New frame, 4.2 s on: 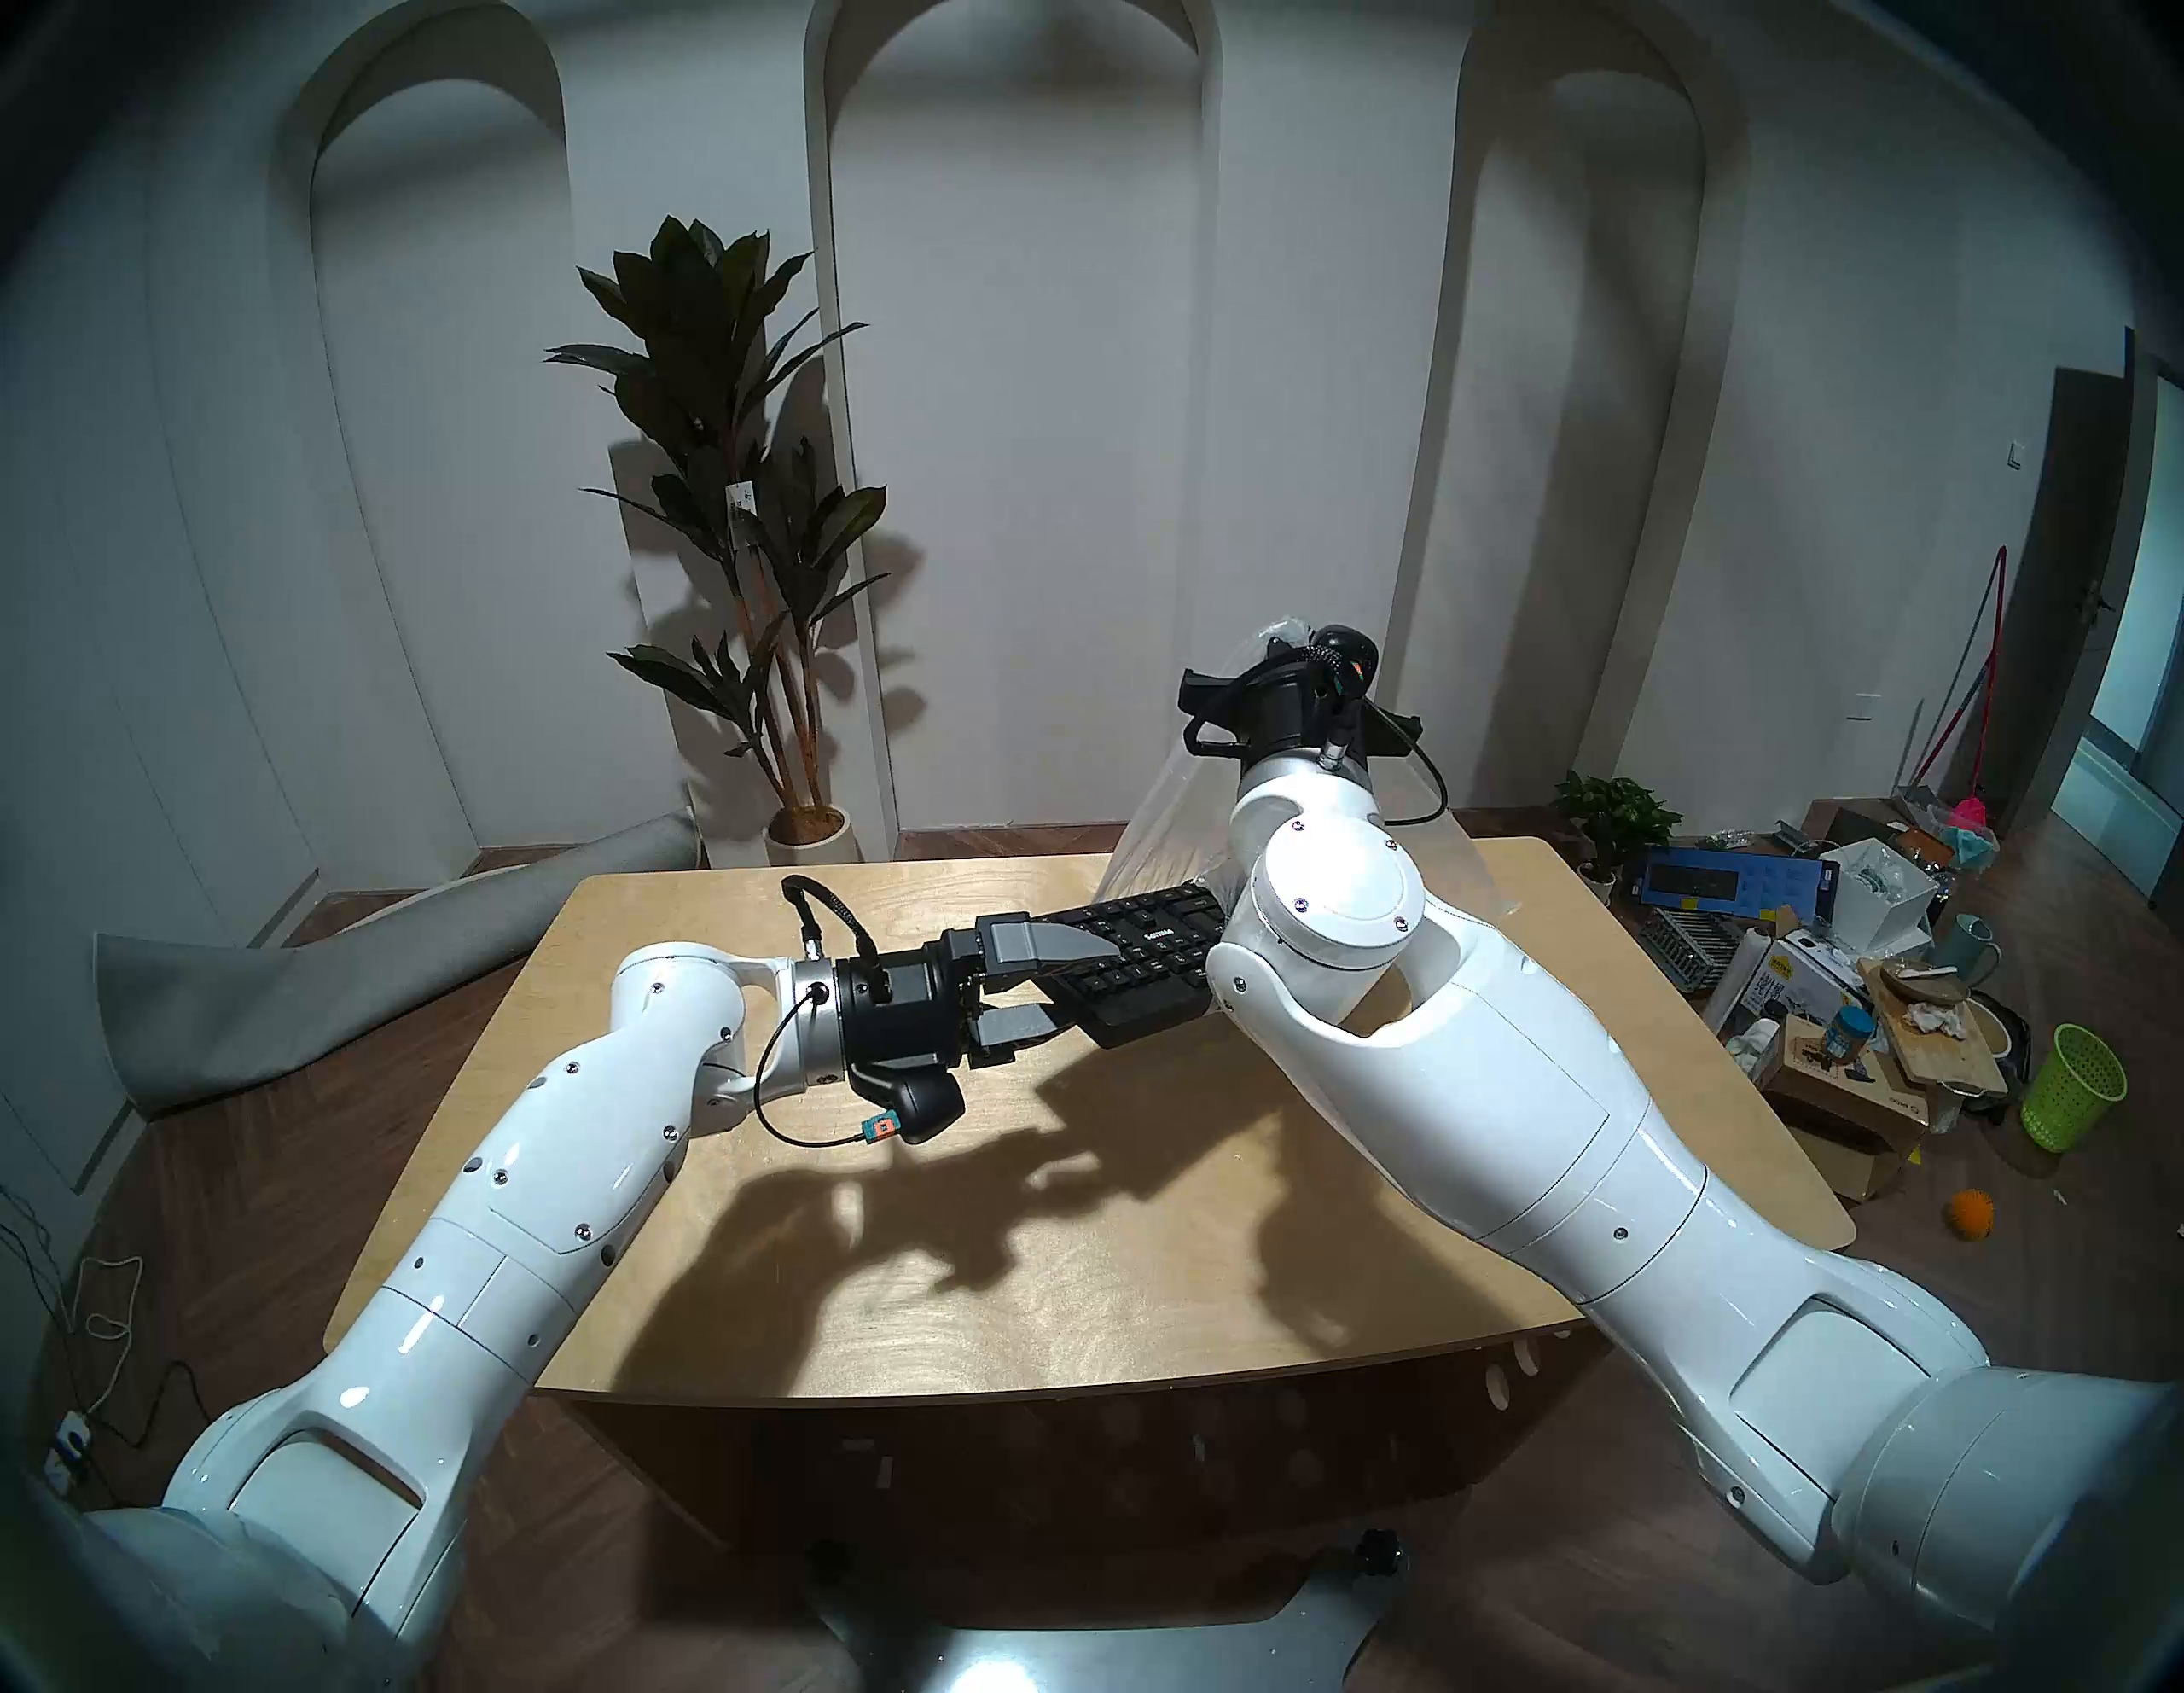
black keyboard: (1242, 925) (1240, 923) (1238, 920) (1235, 918) (1235, 916) (1231, 916) (1216, 909) (1188, 894) (1172, 865) (1161, 771) (1136, 730)
clear plastic bag: (1304, 840) (1302, 839) (1301, 837) (1300, 836) (1297, 836) (1309, 853) (1354, 885) (1411, 873) (1433, 850) (1419, 802) (1384, 790)
robot's left gripper: (1117, 952)/(1093, 1006) (1157, 947)/(1129, 1007) (1169, 926)/(1137, 988) (1145, 924)/(1113, 983) (1133, 933)/(1124, 952) (1136, 917)/(1128, 938) (1129, 910)/(1119, 933) (1098, 885)/(1091, 909) (1072, 857)/(1065, 881) (1035, 742)/(1032, 770) (1004, 782)/(999, 809)
robot's right gripper: (1298, 613)/(1294, 612) (1298, 612)/(1294, 612) (1298, 612)/(1294, 611) (1298, 611)/(1294, 610) (1301, 604)/(1297, 603) (1324, 640)/(1320, 639) (1379, 696)/(1375, 696) (1477, 711)/(1474, 711) (1561, 729)/(1558, 729) (1582, 733)/(1579, 732) (1573, 697)/(1570, 696)

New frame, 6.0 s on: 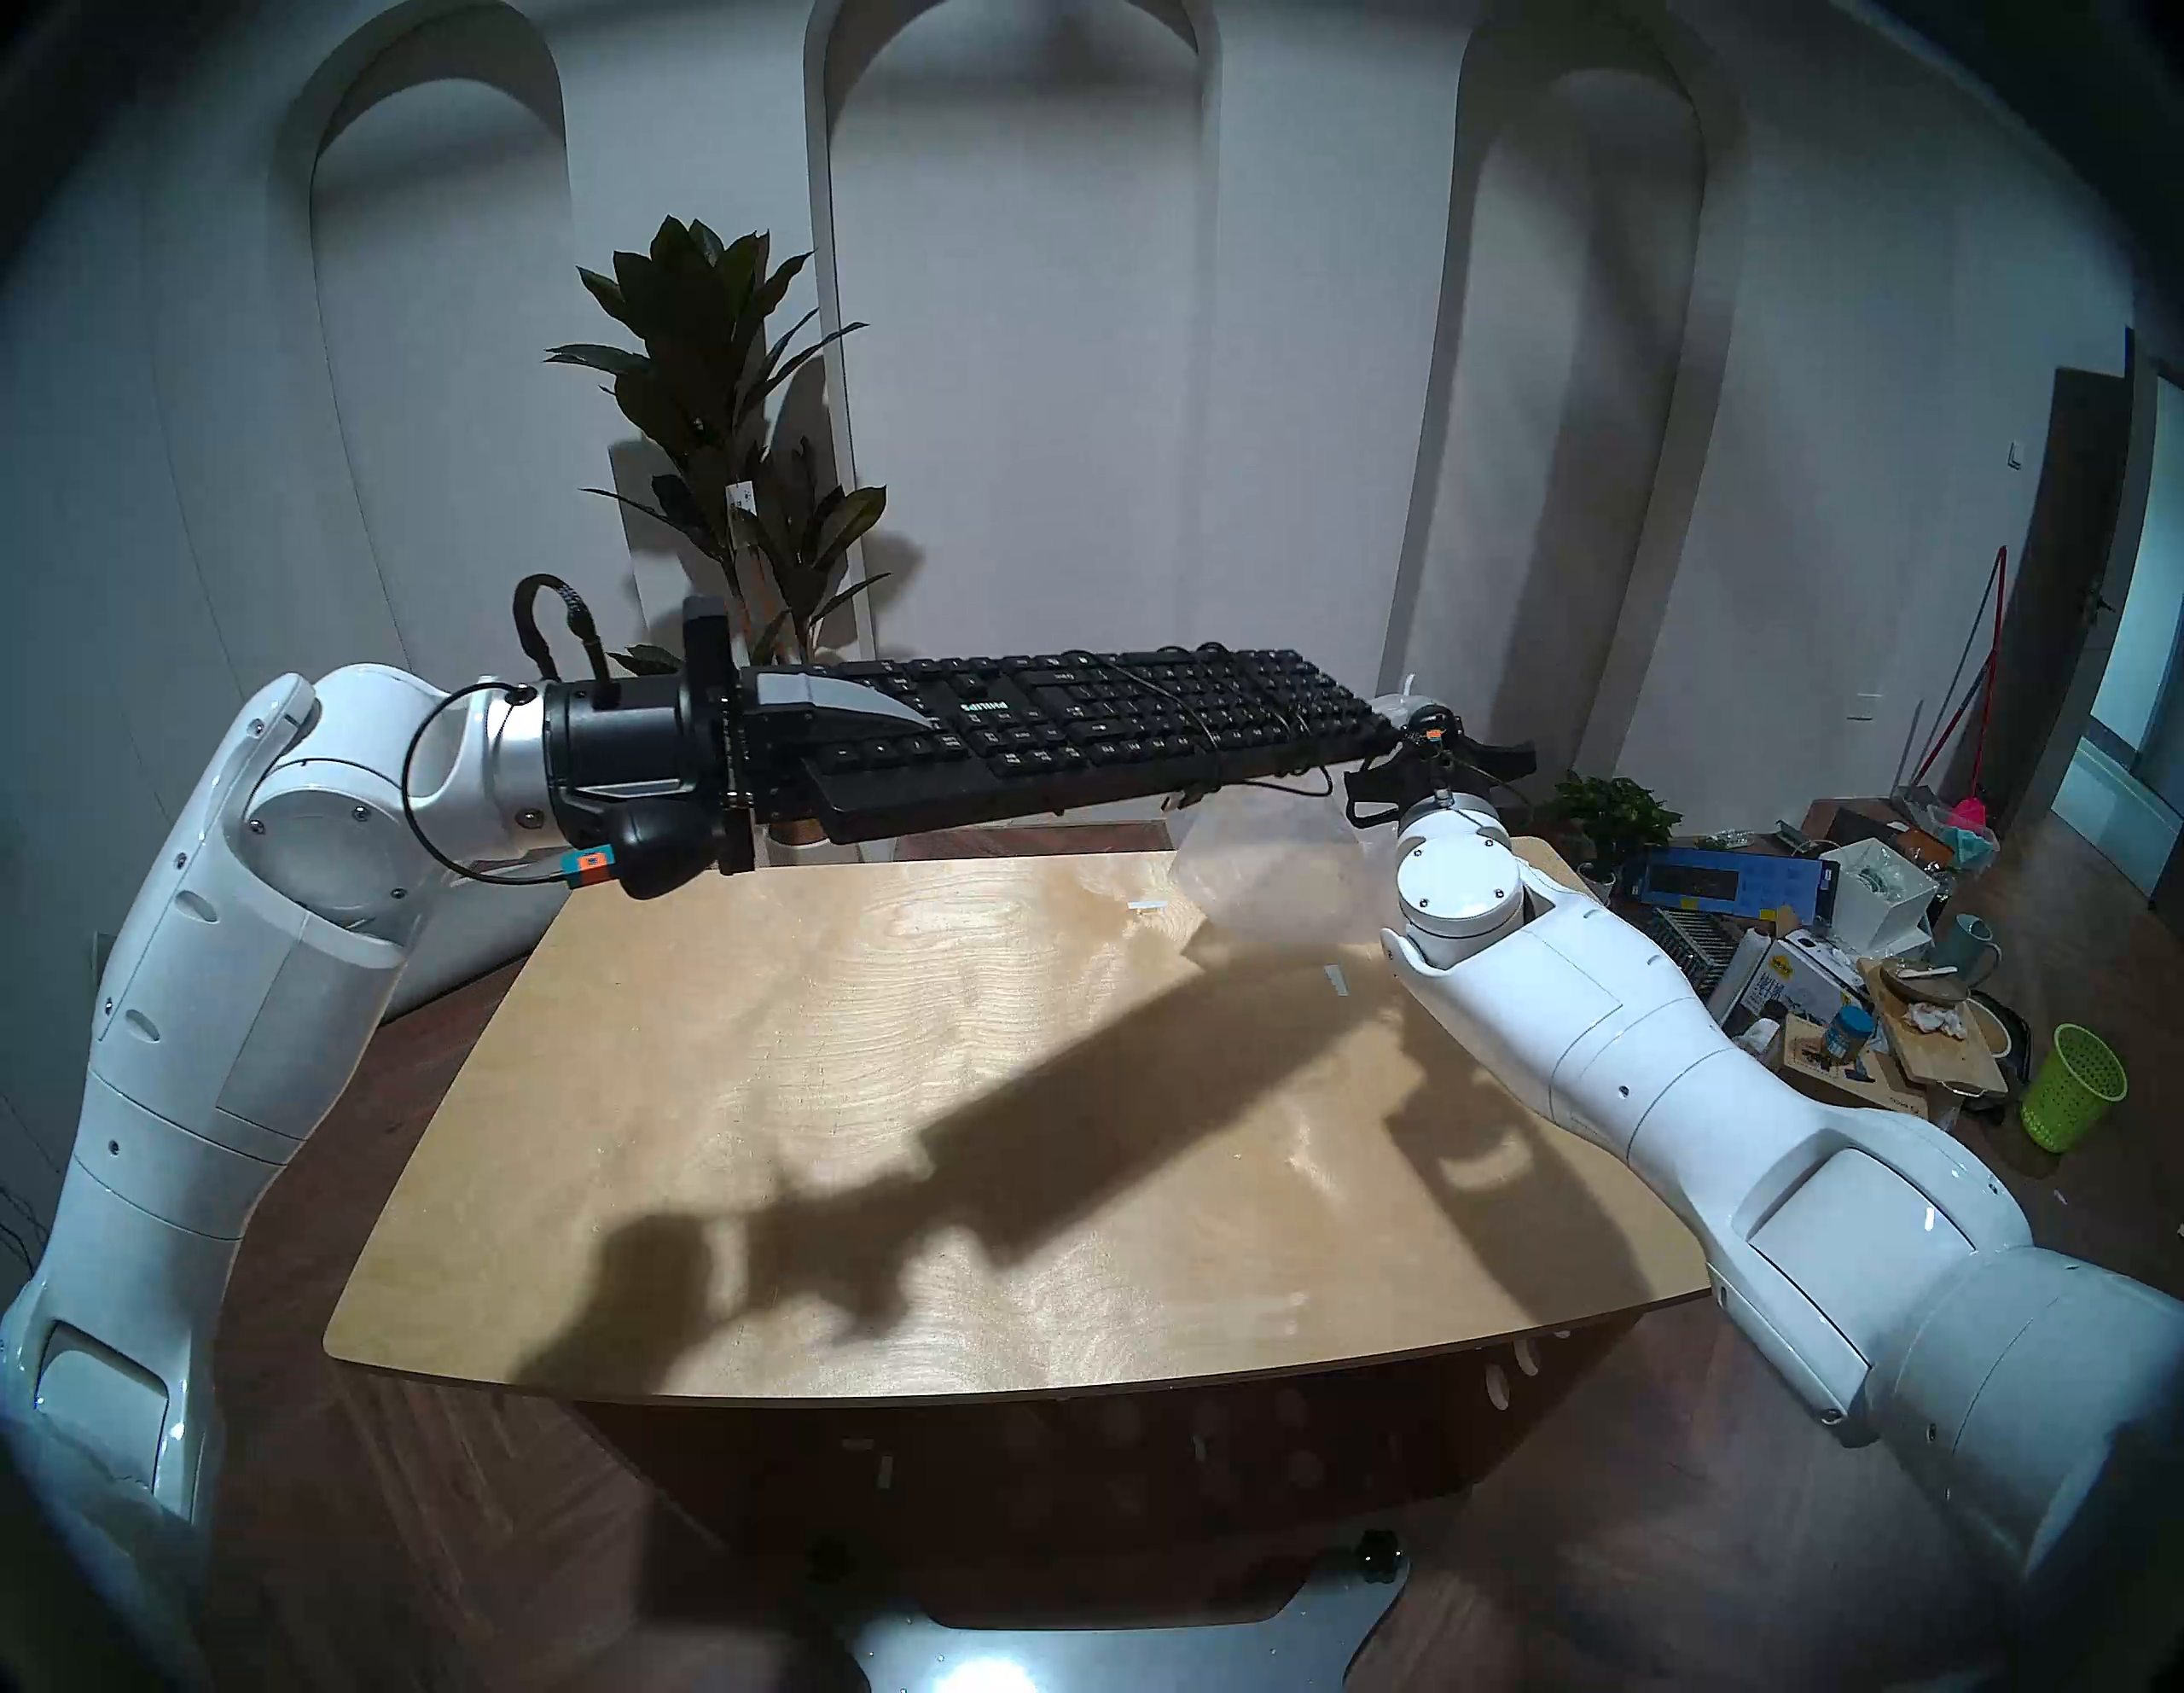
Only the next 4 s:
black keyboard: (1068, 727) (1025, 806) (981, 885) (1021, 942) (1081, 993) (1097, 1008) (1084, 997) (1078, 999) (1076, 1014)
clear plastic bag: (1300, 829) (1386, 699) (1471, 569) (1503, 535) (1521, 526) (1525, 553) (1518, 604) (1532, 635) (1547, 638)
robot's left gripper: (927, 719)/(925, 750) (845, 746)/(845, 778) (827, 859)/(829, 888) (928, 990)/(930, 1018) (978, 1004)/(980, 1032) (992, 1022)/(993, 1049) (976, 1015)/(975, 1039) (982, 1037)/(980, 1060) (974, 1087)/(971, 1108)
robot's right gripper: (1428, 698)/(1425, 698) (1497, 621)/(1493, 622) (1628, 410)/(1625, 409) (1712, 290)/(1708, 289) (1713, 301)/(1708, 301) (1701, 378)/(1697, 377) (1693, 427)/(1688, 426) (1711, 453)/(1707, 453) (1726, 459)/(1721, 459)

